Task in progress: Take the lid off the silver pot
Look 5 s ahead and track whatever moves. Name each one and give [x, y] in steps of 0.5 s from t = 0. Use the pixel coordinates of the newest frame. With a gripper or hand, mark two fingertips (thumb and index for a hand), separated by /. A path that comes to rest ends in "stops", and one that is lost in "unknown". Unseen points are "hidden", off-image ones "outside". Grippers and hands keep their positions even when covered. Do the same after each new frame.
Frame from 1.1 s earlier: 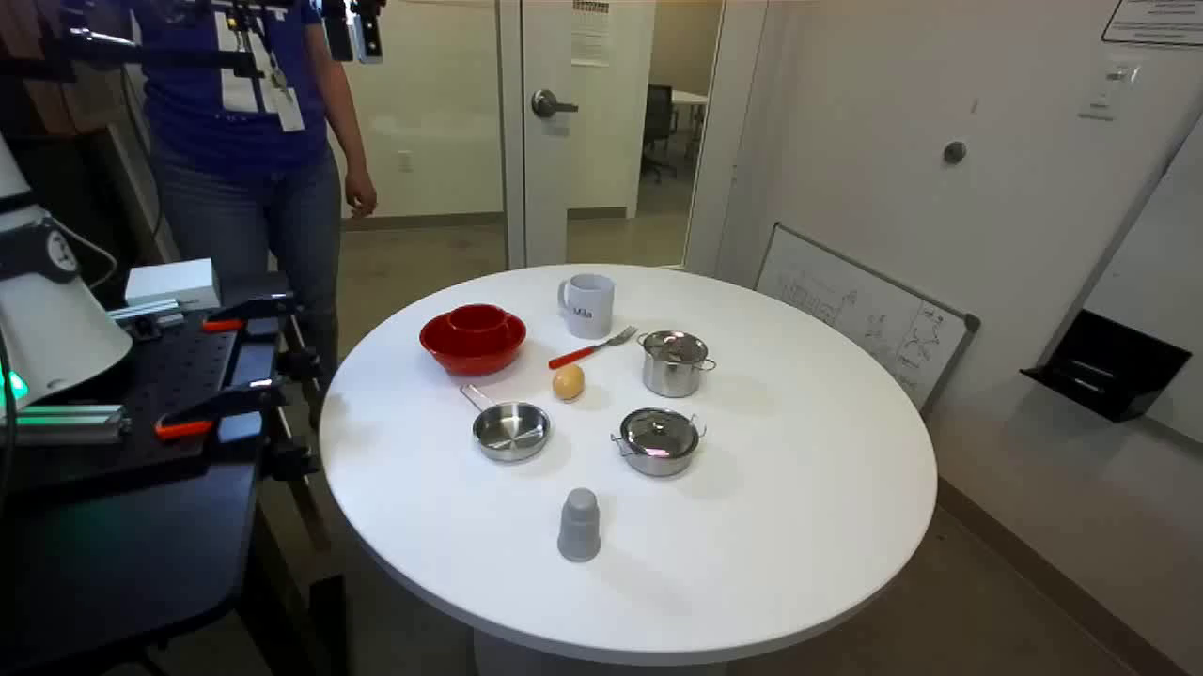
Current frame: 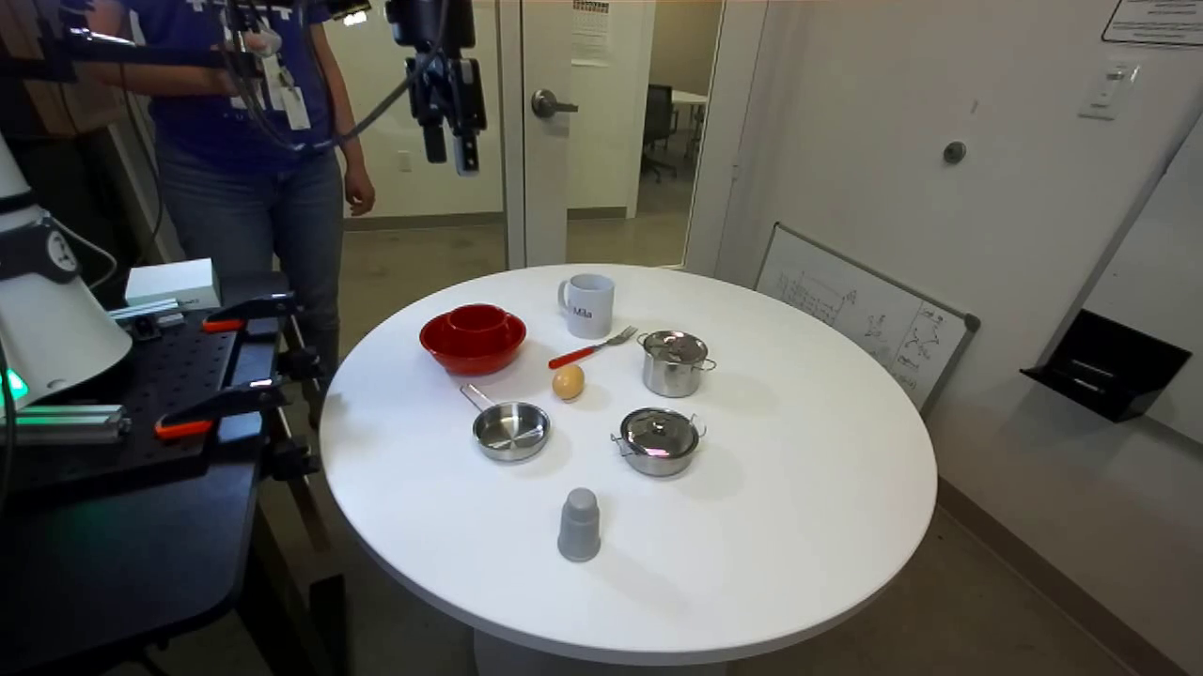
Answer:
white VR controller: [263, 53] [299, 80] [312, 85] [233, 11] hidden hidden hidden [102, 20] [105, 29] stops
hand on the left: [263, 41]/[271, 64] [303, 78]/[308, 97] [319, 79]/[319, 101] [233, 4]/[241, 21] outside outside outside [106, 24]/[114, 42] [110, 34]/[117, 53] stops
gripper: [471, 174]/[441, 163] [538, 247]/[502, 232] [605, 287]/[567, 272] [620, 305]/[583, 289] [619, 307]/[583, 290] [645, 359]/[618, 330] [664, 392]/[640, 358] [670, 410]/[649, 374] [668, 432]/[651, 393] [666, 446]/[656, 416] [672, 435]/[669, 427]

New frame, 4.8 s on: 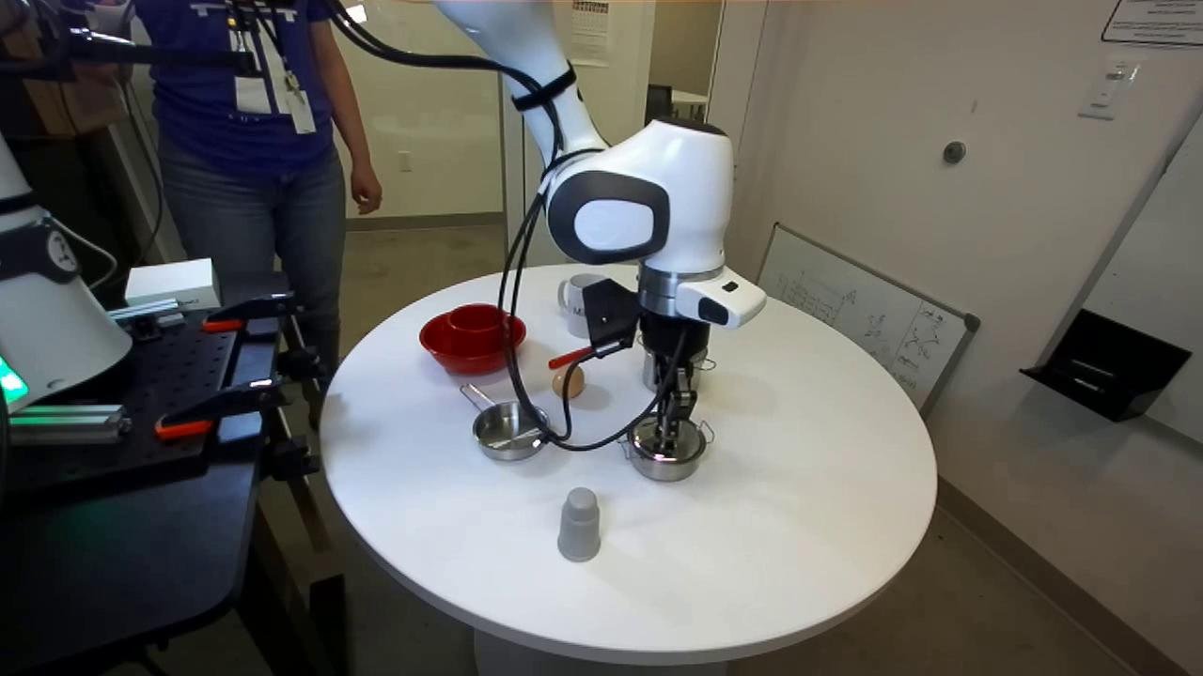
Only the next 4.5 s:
silver pot lid: [667, 438] [670, 432] [674, 423] [678, 385] [641, 358] [615, 367] [609, 389] [617, 397] [617, 408] [617, 409]
white VR controller: [107, 34] [104, 28] [102, 20] [103, 5] [121, 5] [154, 13] [156, 21] [156, 21] [153, 19] [111, 17]
hand on the left: [113, 39]/[118, 58] [109, 33]/[115, 51] [105, 25]/[112, 42] [103, 5]/[110, 20] [123, 5]/[128, 19] [159, 13]/[160, 31] [160, 23]/[165, 34] [160, 23]/[165, 34] [157, 21]/[162, 34] [112, 19]/[119, 34]
gripper: [671, 438]/[665, 423] [673, 435]/[670, 427] [683, 421]/[680, 413] [684, 381]/[681, 373] [647, 356]/[642, 349] [622, 365]/[617, 358] [617, 388]/[612, 381] [624, 398]/[618, 391] [630, 406]/[616, 385] [641, 404]/[619, 376]

